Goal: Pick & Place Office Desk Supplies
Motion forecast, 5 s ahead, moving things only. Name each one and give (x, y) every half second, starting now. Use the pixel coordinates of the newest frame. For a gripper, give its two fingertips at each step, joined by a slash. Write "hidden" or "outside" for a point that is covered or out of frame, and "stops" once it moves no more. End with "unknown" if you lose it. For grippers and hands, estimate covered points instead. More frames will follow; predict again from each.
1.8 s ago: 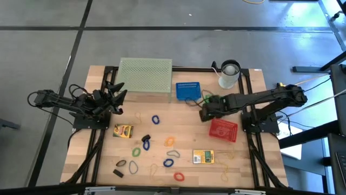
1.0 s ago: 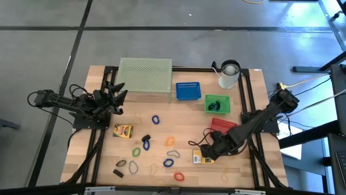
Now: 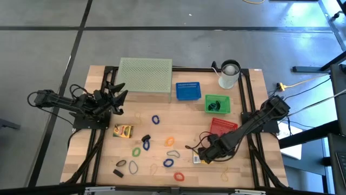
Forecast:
yellow crayon box: (203, 157) (204, 158) (204, 154) (194, 124) (189, 107) (190, 113) (203, 120) (220, 127) stops
robot's right gripper: (210, 156)/(216, 155) (212, 156)/(213, 156) (211, 153)/(211, 153) (198, 125)/(198, 125) (196, 112)/(196, 112) (195, 116)/(196, 116) (212, 129)/(213, 128) (227, 131)/(228, 131) (228, 131)/(229, 130) (226, 131)/(229, 129) (201, 128)/(204, 124)

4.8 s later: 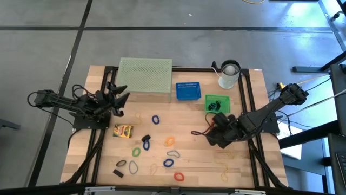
black hair tie: (146, 138) (146, 138) (146, 138) (146, 138) (146, 138) (147, 139) (151, 136) (157, 132) (164, 127) (165, 129) (165, 132)
robot's left gripper: (128, 87)/(130, 93) (139, 92)/(141, 100) (152, 115)/(153, 122) (147, 132)/(147, 139) (143, 134)/(143, 141) (144, 136)/(144, 143) (145, 138)/(145, 143) (153, 134)/(153, 134) (165, 127)/(165, 127) (165, 133)/(165, 133) (166, 132)/(166, 132)
robot's right gripper: (210, 131)/(214, 128) (198, 118)/(201, 114) (198, 113)/(201, 109) (197, 114)/(200, 110) (197, 115)/(200, 111) (197, 115)/(200, 111) (197, 115)/(200, 111) (196, 115)/(199, 111) (192, 114)/(196, 110) (175, 135)/(175, 129) (168, 135)/(168, 127)

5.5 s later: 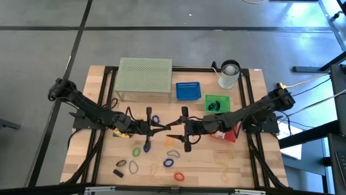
black hair tie: (168, 128) (168, 128) (178, 119) (192, 107) hidden hidden hidden hidden hidden hidden hidden
robot's left gripper: (168, 128)/(168, 128) (168, 128)/(168, 129) (168, 122)/(168, 128) (168, 121)/(168, 129) (168, 121)/(168, 129) (168, 121)/(168, 129) (161, 118)/(162, 124) (155, 121)/(155, 127) (156, 121)/(155, 126) (158, 124)/(158, 124) (170, 122)/(170, 122)
robot's right gripper: (166, 135)/(166, 125) (166, 130)/(166, 129) (174, 120)/(174, 120) (202, 103)/(202, 102) (214, 102)/(214, 102) (212, 103)/(217, 101) (209, 104)/(215, 100) (196, 104)/(201, 99) (195, 104)/(200, 99) (195, 104)/(200, 99) (194, 101)/(199, 97)

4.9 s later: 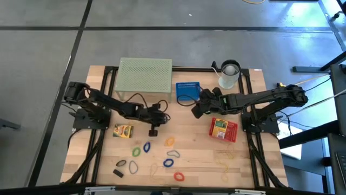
blue hair tie: hidden (176, 112) (176, 120) (176, 123) (176, 126) (176, 123) (180, 109) hidden hidden (182, 94) (182, 94)
robot's left gripper: (166, 123)/(166, 123) (177, 116)/(177, 116) (176, 125)/(175, 126) (175, 129)/(174, 129) (175, 130)/(174, 130) (175, 128)/(174, 130) (177, 109)/(177, 116) (169, 95)/(172, 101) (169, 95)/(172, 101) (169, 100)/(172, 106) (157, 125)/(157, 131)
robot's right gripper: (195, 101)/(200, 97) (193, 99)/(198, 94) (180, 121)/(181, 113) (177, 130)/(175, 122) (177, 131)/(175, 125) (176, 127)/(176, 126) (180, 112)/(180, 111) (186, 88)/(186, 88) (187, 90)/(187, 90) (185, 92)/(189, 88) (181, 97)/(185, 93)

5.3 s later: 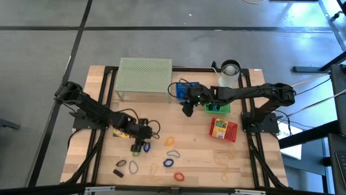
blue hair tie: (146, 147) (146, 147) (146, 147) hidden (162, 127) (167, 116) (170, 109) (172, 107) (173, 107) hidden hidden
robot's left gripper: (149, 137)/(147, 144) (148, 140)/(146, 147) (148, 142)/(147, 145) (154, 141)/(154, 142) (166, 119)/(166, 120) (169, 112)/(169, 112) (173, 103)/(173, 104) (174, 103)/(174, 104) (172, 104)/(173, 107) (162, 97)/(167, 103) (164, 100)/(168, 106)
robot's right gripper: (180, 103)/(182, 99) (179, 106)/(182, 102) (179, 105)/(182, 101) (180, 105)/(182, 100) (178, 112)/(179, 106) (174, 123)/(174, 115) (170, 117)/(171, 110) (171, 110)/(172, 105) (173, 107)/(173, 106) (182, 91)/(183, 91) (188, 89)/(188, 89)

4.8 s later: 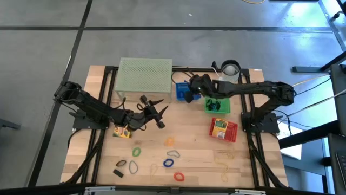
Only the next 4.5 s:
green hair tie: (136, 152) (136, 152) (136, 152) hidden hidden hidden hidden (169, 115) (170, 114) (171, 113)
robot's left gripper: (164, 100)/(168, 106) (164, 101)/(168, 106) (163, 120)/(165, 126) (140, 149)/(139, 155) (137, 146)/(135, 152) (140, 148)/(139, 148) (163, 122)/(163, 122) (171, 113)/(171, 114) (172, 114)/(173, 114) (174, 108)/(174, 109)
robot's right gripper: (188, 86)/(188, 86) (187, 91)/(189, 90) (185, 95)/(189, 91) (181, 95)/(185, 91) (181, 95)/(185, 91) (181, 95)/(184, 91) (179, 96)/(182, 91) (171, 115)/(172, 108) (170, 120)/(171, 112) (170, 120)/(171, 112)

